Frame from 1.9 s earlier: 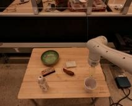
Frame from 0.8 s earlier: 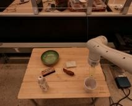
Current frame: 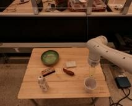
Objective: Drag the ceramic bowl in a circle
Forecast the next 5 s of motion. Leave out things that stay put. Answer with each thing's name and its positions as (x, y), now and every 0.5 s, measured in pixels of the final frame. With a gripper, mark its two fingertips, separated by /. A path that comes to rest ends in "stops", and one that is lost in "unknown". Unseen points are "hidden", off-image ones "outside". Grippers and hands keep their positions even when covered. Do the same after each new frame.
robot's right gripper: (90, 76)/(90, 63) (91, 75)/(90, 62) (85, 59)/(79, 46) (73, 54)/(63, 43) (73, 54)/(62, 43) (67, 58)/(55, 52) (65, 62)/(53, 57) (64, 59)/(52, 56) (62, 59)/(51, 56) (59, 58)/(52, 56) (57, 59)/(57, 58)

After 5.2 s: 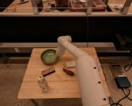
green ceramic bowl: (50, 57) (53, 57) (59, 62) (55, 68) (46, 68) (47, 64) (55, 60) (59, 61) (57, 69) (48, 73) (48, 63)
orange and black box: (48, 72) (48, 72) (48, 72) (43, 75) (36, 77) (32, 78) (32, 78) (32, 78) (32, 78) (31, 79) (30, 79)
white sponge: (71, 64) (72, 65) (74, 68) stops
white patterned bottle: (43, 84) (43, 84) (43, 84) (43, 84) (43, 84) (43, 84) (43, 84) (43, 84) (43, 84) (41, 86) (41, 86)
robot's right gripper: (58, 58)/(57, 58) (61, 58)/(60, 58) (67, 66)/(67, 65) (64, 67)/(63, 66) (54, 70)/(53, 70) (54, 61)/(54, 61) (61, 58)/(60, 57) (69, 62)/(69, 62) (67, 68)/(66, 67) (57, 73)/(56, 73) (54, 63)/(53, 62)

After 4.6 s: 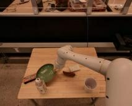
green ceramic bowl: (46, 73) (48, 61) (55, 58) (59, 61) (55, 68) (45, 70) (46, 62) (54, 58) (61, 61) (56, 66) (48, 70)
robot's right gripper: (56, 72)/(55, 72) (55, 61)/(54, 60) (61, 58)/(61, 58) (69, 62)/(69, 61) (64, 69)/(63, 69) (54, 69)/(53, 69) (53, 61)/(52, 61) (61, 60)/(61, 59) (71, 63)/(70, 63) (66, 70)/(65, 70) (56, 70)/(55, 70)

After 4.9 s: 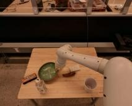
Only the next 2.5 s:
green ceramic bowl: (48, 71) (51, 64) (54, 57) (63, 57) (59, 67) (48, 70)
robot's right gripper: (57, 71)/(57, 71) (54, 62)/(53, 62) (61, 59)/(60, 58) (70, 59)/(69, 59) (68, 68)/(67, 67) (57, 70)/(56, 70)

